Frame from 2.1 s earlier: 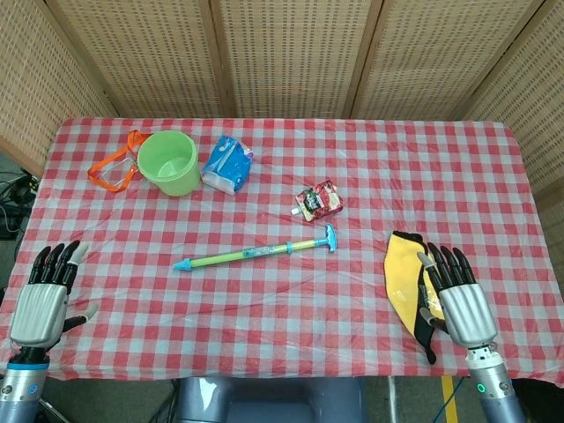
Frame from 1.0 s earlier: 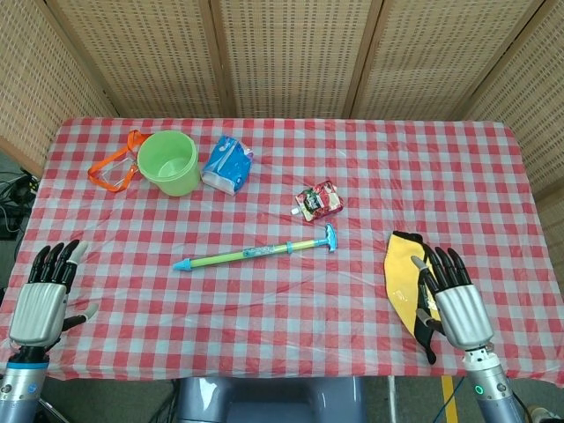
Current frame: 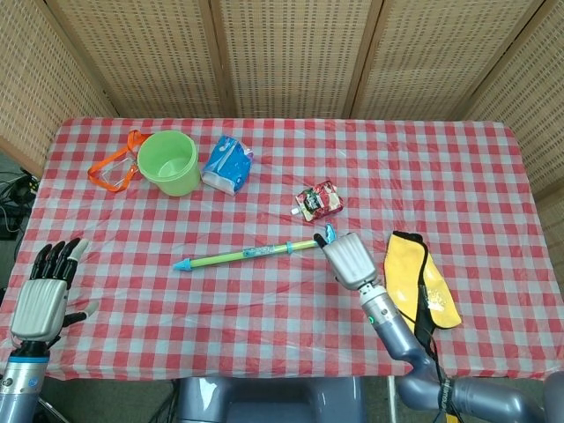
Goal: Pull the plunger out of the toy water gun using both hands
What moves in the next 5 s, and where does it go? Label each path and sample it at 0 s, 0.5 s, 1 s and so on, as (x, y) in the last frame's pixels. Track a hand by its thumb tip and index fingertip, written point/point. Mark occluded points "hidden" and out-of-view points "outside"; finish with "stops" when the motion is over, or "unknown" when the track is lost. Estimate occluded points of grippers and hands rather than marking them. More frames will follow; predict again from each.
green and blue toy water gun: (257, 251) (257, 251) (257, 251) (257, 251) (257, 254) (260, 263) (268, 264) (275, 253) (275, 244) (276, 240) (281, 239)
left robot hand: (97, 302)/(86, 240) (96, 300)/(84, 237) (95, 299)/(83, 235) (94, 297)/(82, 234) (93, 296)/(81, 233) (93, 297)/(81, 233) (98, 299)/(87, 235) (106, 296)/(96, 232) (127, 285)/(122, 226) (173, 269)/(172, 231) (195, 263)/(194, 234)
right robot hand: (328, 265)/(316, 244) (317, 252)/(308, 238) (318, 250)/(310, 236) (320, 250)/(313, 237) (321, 251)/(316, 239) (322, 251)/(319, 240) (331, 247)/(327, 234) (340, 241)/(337, 226) (341, 240)/(338, 225) (343, 240)/(340, 225) (347, 239)/(346, 224)

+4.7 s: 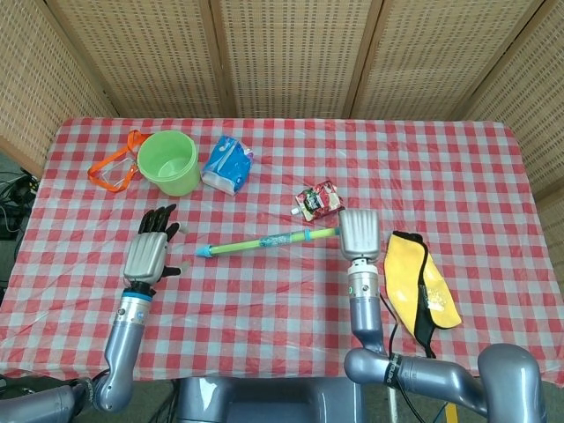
green and blue toy water gun: (278, 240) (284, 238) (289, 236) (293, 235) (294, 235) (295, 235) (294, 235) (293, 231) (291, 231) (292, 230) (300, 228)
left robot hand: (188, 263)/(187, 231) (200, 263)/(198, 235) (212, 253)/(210, 231) (220, 255)/(218, 231) (228, 250)/(227, 232) (231, 248)/(230, 233) (230, 247)/(229, 232) (227, 243)/(226, 228) (211, 248)/(208, 231) (193, 251)/(191, 234) (191, 251)/(189, 234)
right robot hand: (344, 240)/(342, 225) (350, 239)/(349, 224) (355, 238)/(354, 223) (359, 237)/(358, 222) (361, 238)/(360, 223) (361, 240)/(360, 225) (362, 240)/(361, 225) (365, 237)/(364, 221) (373, 234)/(374, 218) (390, 231)/(393, 213) (410, 226)/(413, 209)

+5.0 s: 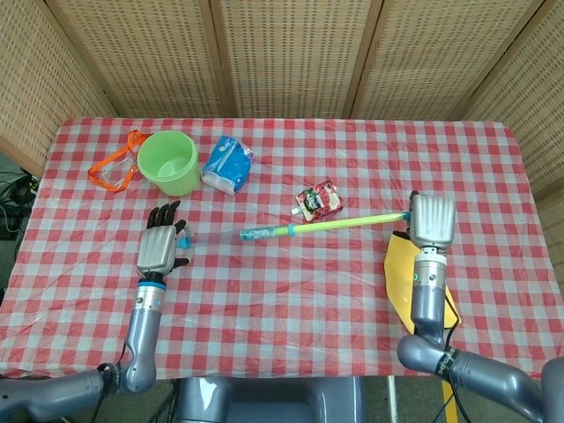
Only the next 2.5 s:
left robot hand: (191, 251)/(189, 234) (191, 253)/(189, 236) (190, 255)/(188, 238) (187, 261)/(186, 230) (180, 266)/(179, 212) (143, 290)/(144, 229)
right robot hand: (410, 226)/(413, 209) (420, 226)/(424, 208) (427, 227)/(432, 209) (433, 233)/(441, 204) (435, 238)/(447, 186) (434, 266)/(436, 207)

